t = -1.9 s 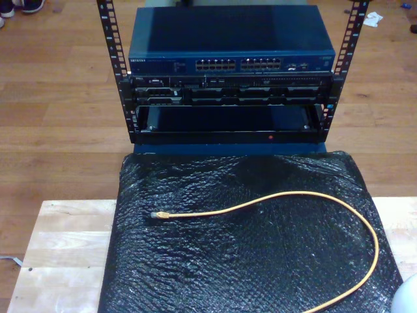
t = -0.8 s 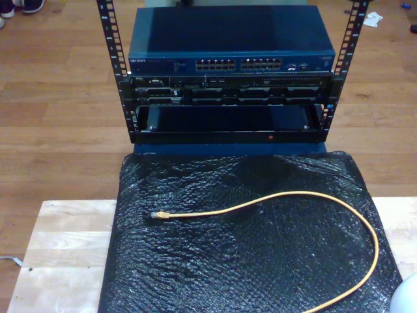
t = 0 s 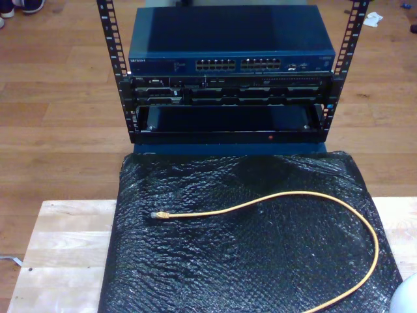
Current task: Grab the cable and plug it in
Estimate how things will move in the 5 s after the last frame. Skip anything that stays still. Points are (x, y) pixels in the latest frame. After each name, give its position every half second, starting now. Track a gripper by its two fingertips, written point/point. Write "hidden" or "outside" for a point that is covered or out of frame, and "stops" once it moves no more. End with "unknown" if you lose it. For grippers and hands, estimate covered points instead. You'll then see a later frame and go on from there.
robot's left gripper: outside outside outside outside outside outside (30, 288)/outside (40, 294)/outside stops
robot's right gripper: outside outside outside outside outside outside outside outside outside outside (368, 166)/(365, 128)

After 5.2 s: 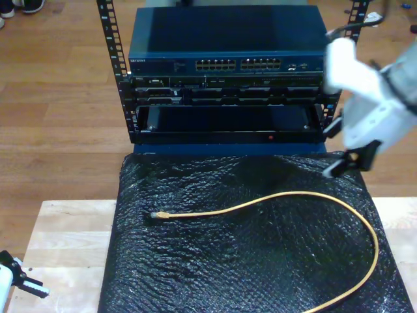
robot's right gripper: (337, 173)/(337, 136) (262, 194)/(263, 158) (220, 208)/(219, 173) (200, 210)/(201, 175) (175, 220)/(178, 186) (176, 219)/(178, 197) (176, 219)/(177, 202) (174, 216)/(175, 203) (173, 215)/(174, 206) (174, 215)/(174, 211) (178, 206)/(178, 202)

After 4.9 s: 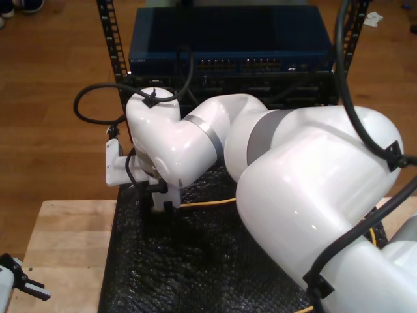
yellow ethernet cable: (308, 190) (321, 187) (341, 194) (348, 203) (352, 207) (347, 209) (343, 210) (342, 211) stops
robot's left gripper: (42, 297)/outside (47, 294)/outside (76, 266)/outside (137, 230)/(125, 272) (181, 208)/(174, 246) (195, 169)/(192, 206) (211, 160)/(209, 197) (220, 165)/(217, 195) (224, 176)/(222, 193) (226, 183)/(225, 188) (225, 181)/(224, 186)
robot's right gripper: (174, 206)/(173, 201) (190, 197)/(189, 193) (221, 192)/(220, 187) (265, 189)/(264, 184) (268, 185)/(267, 180) (259, 185)/(258, 179) (254, 187)/(253, 182) (251, 189)/(251, 184) (251, 189)/(251, 184) (251, 189)/(251, 184) (256, 193)/(253, 163)

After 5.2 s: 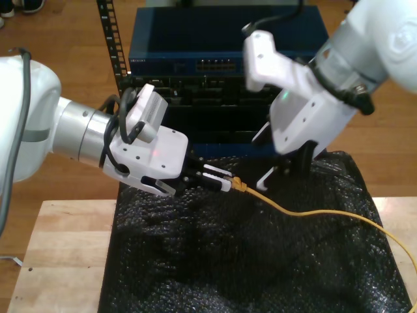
yellow ethernet cable: (340, 213) (330, 212) (316, 208) (308, 210) (299, 209) (294, 207) (293, 208) (289, 211) stops
robot's left gripper: (225, 181)/(224, 185) (208, 170)/(208, 173) (189, 153)/(188, 155) (175, 147)/(173, 148) (168, 142)/(164, 143) (162, 138)/(158, 139) (160, 138)/(156, 139) (158, 138)/(152, 139) stops
robot's right gripper: (266, 183)/(263, 143) (276, 164)/(268, 117) (280, 160)/(267, 105) (243, 156)/(230, 95) (208, 166)/(192, 103) (185, 170)/(167, 108) (182, 149)/(172, 104) (181, 142)/(173, 101) (178, 141)/(172, 111) (173, 140)/(168, 117) (172, 139)/(167, 119)

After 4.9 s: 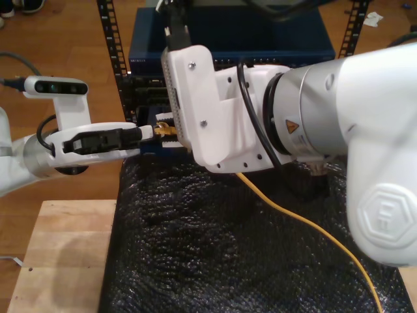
yellow ethernet cable: (285, 211) (288, 207) (293, 202) (295, 201) (297, 201) (310, 195) (338, 193) (357, 198) (363, 202) (363, 206) (361, 210)
robot's left gripper: (155, 138)/(150, 138) (154, 137)/(148, 138) (154, 138)/(148, 138) (166, 137)/(125, 139) (169, 136)/(126, 139) (167, 121)/(135, 126) (141, 115)/(124, 122) (111, 133)/(101, 151) (58, 175)/(43, 202) outside outside
robot's right gripper: (172, 139)/(168, 119) (172, 138)/(167, 119) (170, 134)/(168, 125) (169, 134)/(167, 126) (169, 126)/(168, 118) (204, 94)/(204, 86) (251, 112)/(252, 105) (288, 129)/(289, 122) (306, 152)/(306, 147) (304, 168)/(305, 163) (303, 177)/(304, 172)

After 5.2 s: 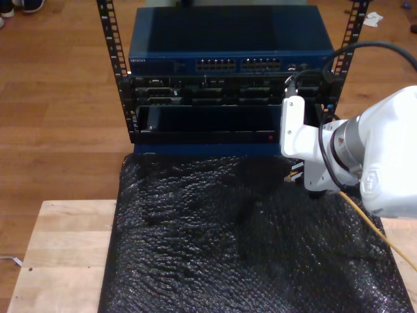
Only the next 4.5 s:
yellow ethernet cable: (360, 211) (360, 213) (359, 215) (358, 217) (362, 215) (369, 211) (372, 210) (371, 207) (363, 197) (351, 193)
robot's right gripper: (303, 178)/(304, 173) (303, 181)/(304, 176) (303, 185)/(304, 180) (303, 188)/(303, 183) (304, 172)/(305, 167) (310, 160)/(311, 155) (319, 156)/(320, 151) (316, 154)/(317, 149) (297, 140)/(297, 135) (284, 122)/(285, 118)

